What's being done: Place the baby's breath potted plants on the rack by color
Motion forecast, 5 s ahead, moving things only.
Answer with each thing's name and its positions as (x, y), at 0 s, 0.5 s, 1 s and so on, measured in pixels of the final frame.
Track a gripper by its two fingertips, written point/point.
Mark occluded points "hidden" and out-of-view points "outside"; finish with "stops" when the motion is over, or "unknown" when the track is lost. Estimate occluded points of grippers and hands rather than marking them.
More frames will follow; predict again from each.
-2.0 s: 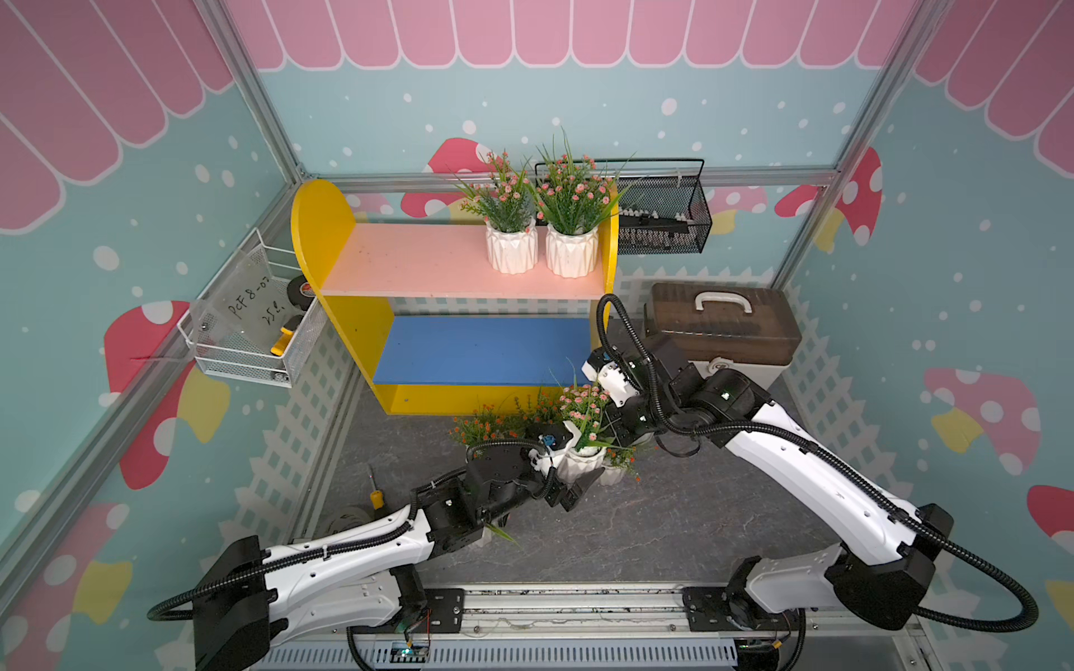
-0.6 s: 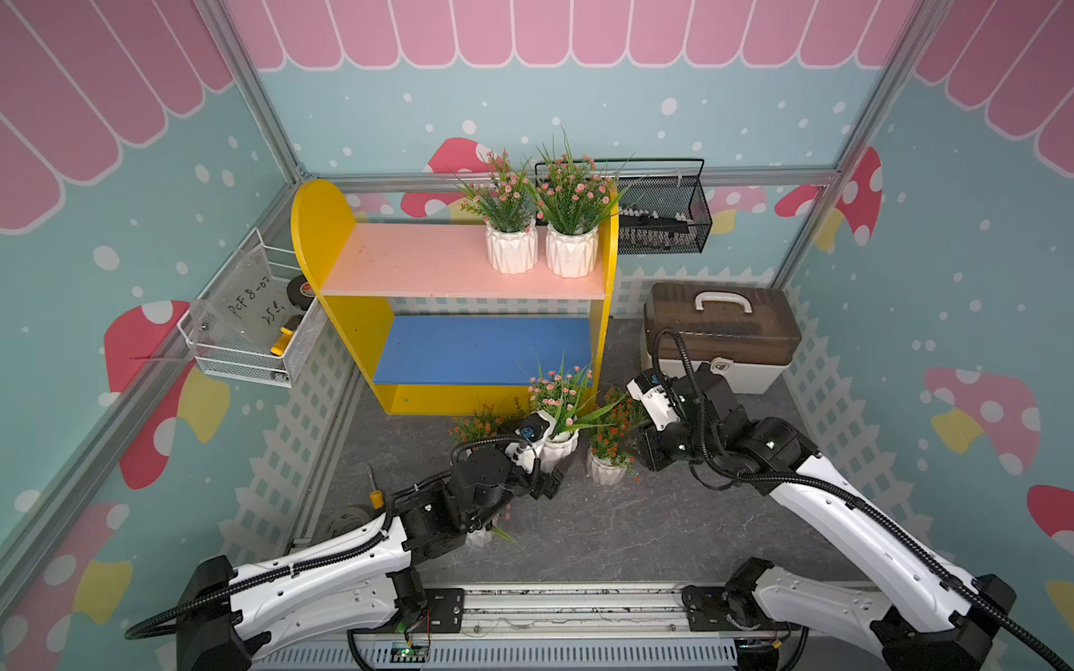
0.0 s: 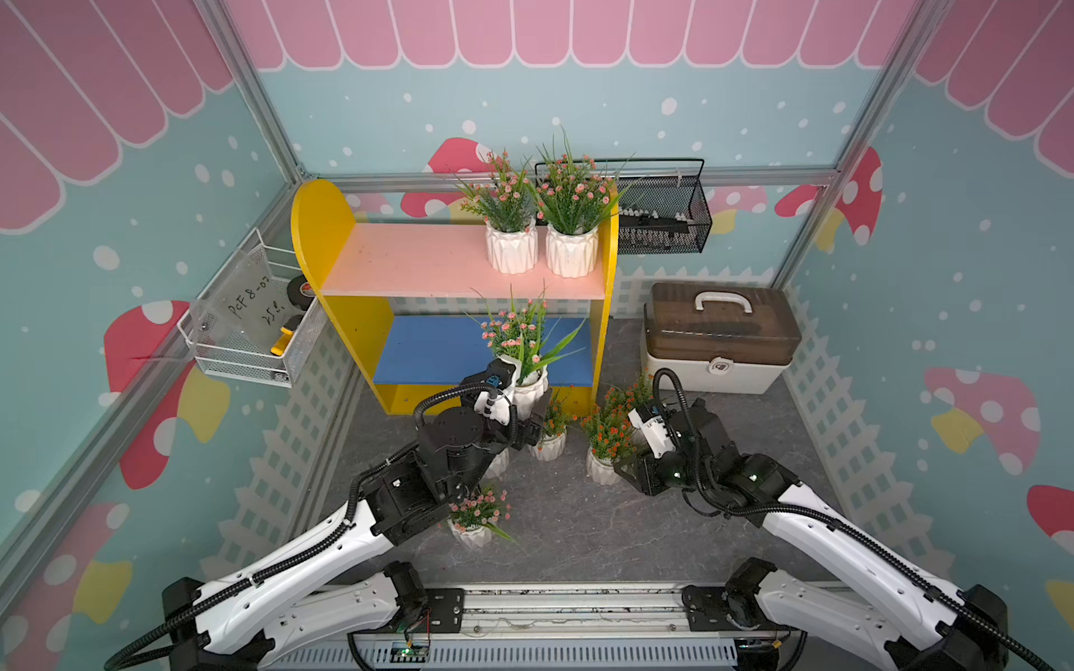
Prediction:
pink-flowered plant in white pot: (524, 361) (467, 295) (437, 237) (425, 209) (429, 204) (441, 205) (442, 205) (444, 207) stops
robot's left gripper: (500, 369)/(547, 390) (445, 313)/(499, 325) (419, 259)/(474, 266) (405, 240)/(456, 243) (415, 229)/(463, 233) (424, 235)/(469, 239) (423, 233)/(473, 237) (427, 231)/(476, 235) (428, 229)/(477, 234) (418, 227)/(470, 233) (401, 276)/(455, 280)
robot's right gripper: (615, 468)/(626, 463) (615, 473)/(627, 467) (621, 474)/(633, 467) (631, 476)/(644, 468) (637, 480)/(651, 473) (637, 481)/(651, 473) (637, 481)/(652, 473) (638, 481)/(653, 473) (638, 482)/(654, 474) (638, 482)/(655, 474) (629, 482)/(646, 475)

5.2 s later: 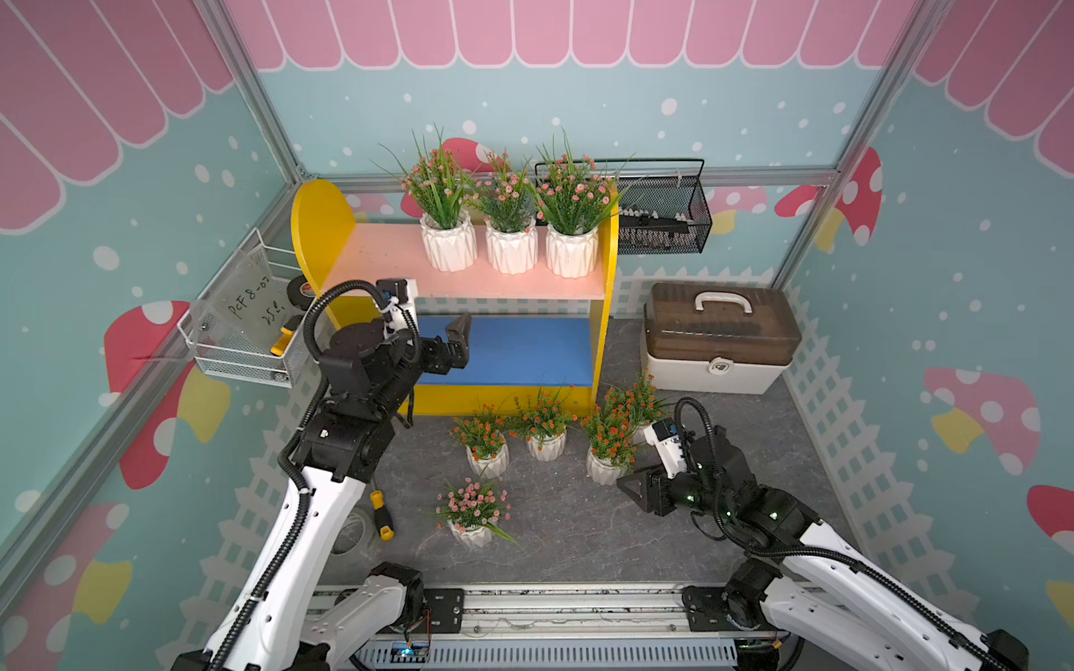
pink-flowered plant in white pot: (475, 513) (475, 513) (475, 513) (475, 513) (475, 513) (472, 513) (473, 512) (535, 502) (569, 507) (589, 510) (595, 512)
robot's left gripper: (416, 312)/(469, 318) (461, 382)/(507, 392) (451, 426)/(497, 429) (430, 442)/(476, 440) (422, 447)/(468, 445) (422, 447)/(468, 445) (421, 448)/(467, 446) (437, 435)/(483, 434) (467, 430)/(510, 433) (497, 429)/(538, 441) (506, 436)/(546, 453)
robot's right gripper: (617, 482)/(633, 475) (569, 488)/(585, 479) (538, 494)/(552, 487) (499, 495)/(510, 489) (480, 501)/(490, 495) (480, 503)/(486, 499) (486, 497)/(488, 495) (547, 489)/(549, 488) (593, 491)/(595, 491) (604, 501)/(607, 500) (601, 500)/(603, 500)

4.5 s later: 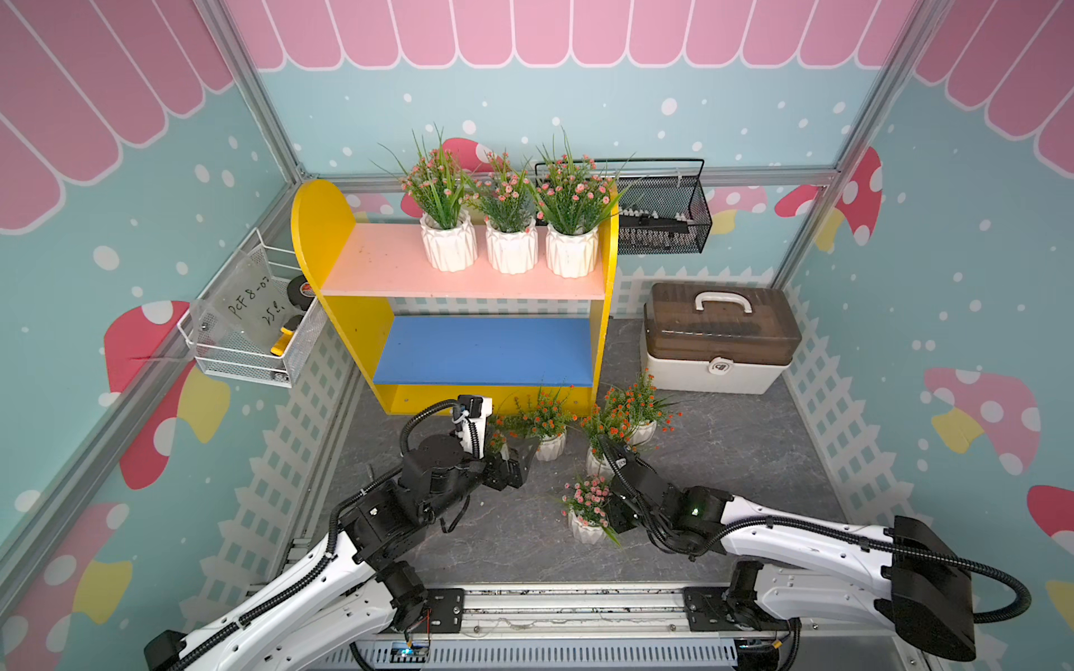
pink-flowered plant in white pot: (589, 510) (595, 512) (605, 500) (612, 470) (606, 456) (603, 457) (600, 458) (598, 458) (596, 456) (569, 434) (520, 377)
robot's left gripper: (496, 429)/(538, 441) (506, 436)/(546, 453) (512, 440)/(551, 462) (531, 447)/(565, 481) (560, 457)/(589, 502) (571, 453)/(602, 498) (579, 450)/(611, 494) (578, 449)/(609, 489) (573, 447)/(605, 484) (546, 430)/(582, 461) (493, 382)/(537, 402)
robot's right gripper: (604, 501)/(607, 500) (601, 500)/(603, 500) (623, 498)/(625, 498) (624, 458)/(625, 457) (616, 446)/(618, 445) (610, 450)/(612, 450) (605, 451)/(607, 450) (601, 449)/(603, 448) (603, 441)/(612, 436) (652, 422)/(663, 419) (650, 439)/(661, 437)

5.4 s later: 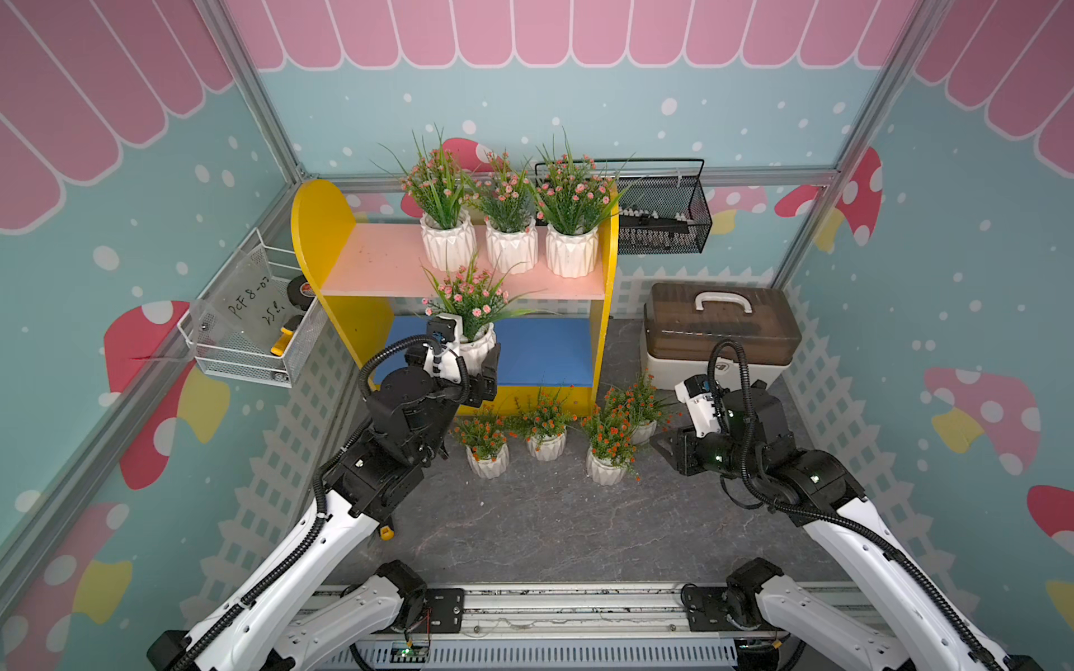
pink-flowered plant in white pot: (472, 320) (421, 278) (394, 243) (375, 217) (375, 211) (378, 210) (376, 215) stops
robot's left gripper: (446, 336)/(496, 347) (398, 298)/(452, 301) (363, 269)/(416, 266) (353, 249)/(404, 244) (356, 244)/(405, 240) (359, 242)/(407, 240) (350, 228)/(405, 226) (329, 226)/(390, 223) (369, 299)/(426, 297) (478, 361)/(523, 376) (524, 403)/(566, 426)
robot's right gripper: (651, 439)/(662, 437) (656, 443)/(667, 440) (658, 448)/(670, 445) (665, 450)/(677, 447) (672, 452)/(684, 450) (670, 452)/(683, 450) (670, 453)/(683, 450) (670, 455)/(682, 453) (665, 458)/(677, 456) (660, 469)/(671, 469) (649, 465)/(660, 466)

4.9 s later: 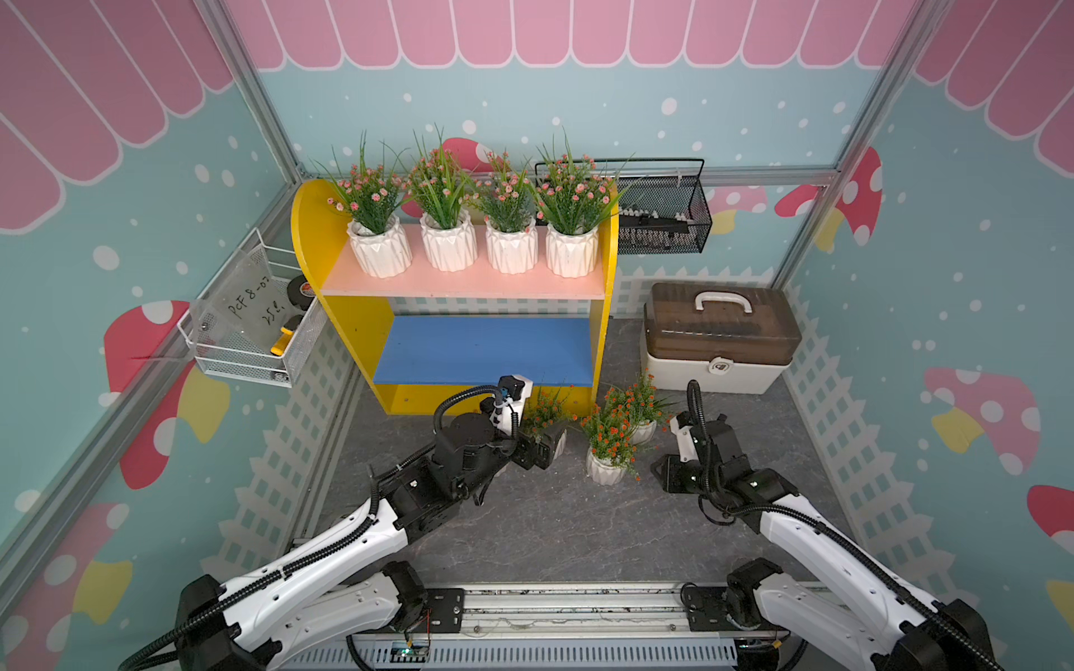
orange-flowered plant in white pot: (609, 446) (609, 446) (609, 446) (609, 446) (606, 446) (611, 456) (611, 460) (606, 461) stops
robot's left gripper: (523, 399)/(565, 422) (518, 406)/(561, 428) (514, 406)/(557, 428) (511, 407)/(554, 428) (517, 419)/(558, 445) (526, 429)/(564, 457) (539, 438)/(574, 470) (563, 454)/(592, 492) (584, 456)/(612, 496) (592, 453)/(620, 492) (598, 455)/(623, 490)
robot's right gripper: (652, 468)/(663, 468) (641, 458)/(649, 459) (624, 451)/(632, 451) (621, 449)/(626, 449) (619, 446)/(621, 446) (623, 455)/(626, 455) (623, 456)/(625, 456) (616, 459)/(618, 459) stops

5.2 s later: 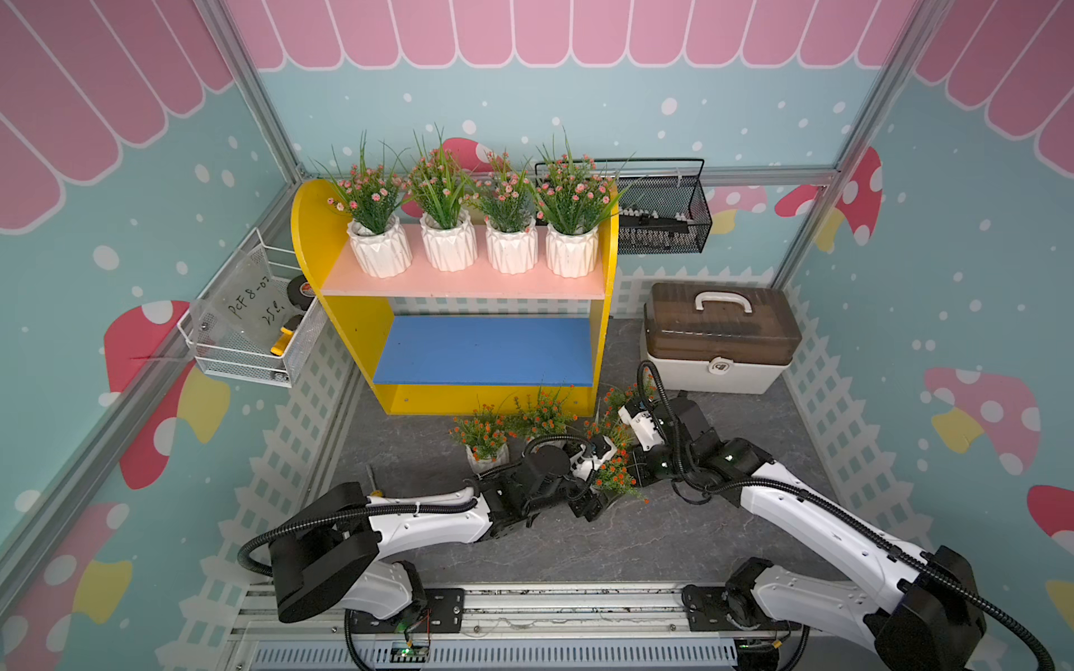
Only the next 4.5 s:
orange-flowered plant in white pot: (609, 470) (607, 470) (596, 471) (570, 421) (533, 373) (481, 343) (442, 336) (423, 330) (414, 330) (409, 335)
robot's left gripper: (598, 456)/(623, 490) (598, 459)/(621, 491) (584, 459)/(608, 489) (566, 422)/(595, 449) (516, 365)/(551, 380) (458, 340)/(494, 345) (418, 329)/(454, 328) (399, 325)/(434, 319) (384, 330)/(418, 321) (377, 338)/(412, 329)
robot's right gripper: (613, 464)/(615, 464) (613, 462)/(619, 460) (640, 449)/(652, 446) (664, 448)/(678, 446) stops

